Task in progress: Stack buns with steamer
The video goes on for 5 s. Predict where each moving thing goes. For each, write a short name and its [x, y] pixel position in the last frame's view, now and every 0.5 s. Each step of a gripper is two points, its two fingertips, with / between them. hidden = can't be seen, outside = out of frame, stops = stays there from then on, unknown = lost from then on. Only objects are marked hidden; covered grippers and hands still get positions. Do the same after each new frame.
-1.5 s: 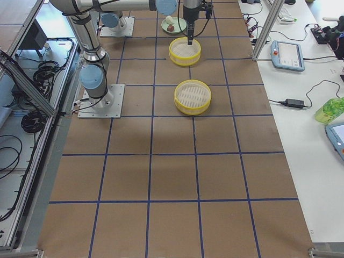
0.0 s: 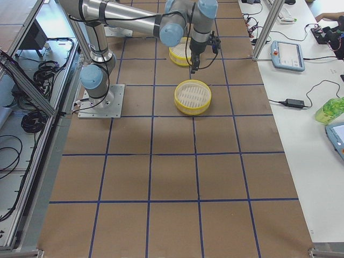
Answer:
yellow steamer basket: [192, 97] [192, 97] [192, 97] [192, 91] [192, 85] [191, 76] [189, 67] [189, 60] [190, 53] [189, 49] [187, 45]
left gripper: outside outside [171, 19]/[172, 17] [172, 18]/[172, 16] [172, 17]/[173, 15] [176, 17]/[176, 15] [181, 18]/[181, 15] [183, 25]/[183, 23] [184, 34]/[184, 32] [180, 32]/[180, 30] [176, 27]/[176, 25]
right gripper: [193, 74]/[193, 71] [194, 93]/[194, 90] [194, 112]/[194, 109] [195, 108]/[195, 106] [195, 101]/[195, 98] [194, 91]/[194, 89] [193, 81]/[193, 79] [193, 74]/[193, 72] [194, 67]/[194, 65] [192, 61]/[192, 59] [189, 56]/[189, 54]

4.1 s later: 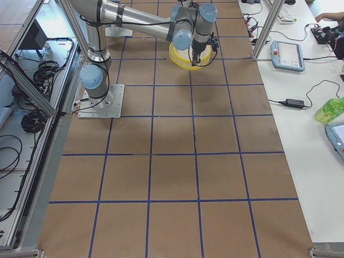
yellow steamer basket: [190, 52] [188, 48] [187, 44] stops
left gripper: [184, 35]/[184, 33] [180, 31]/[180, 29] [176, 27]/[176, 24] [174, 26]/[174, 24] [172, 26]/[172, 24] [173, 24]/[173, 22] [177, 25]/[177, 22] [183, 27]/[183, 25] [188, 30]/[188, 28] stops
right gripper: [194, 66]/[194, 64] [191, 61]/[191, 59] [188, 55]/[188, 53] [187, 55]/[187, 53] [186, 55]/[186, 53] [188, 52]/[189, 50] [188, 50]/[188, 48] [185, 48]/[185, 46] [182, 45]/[183, 43] stops

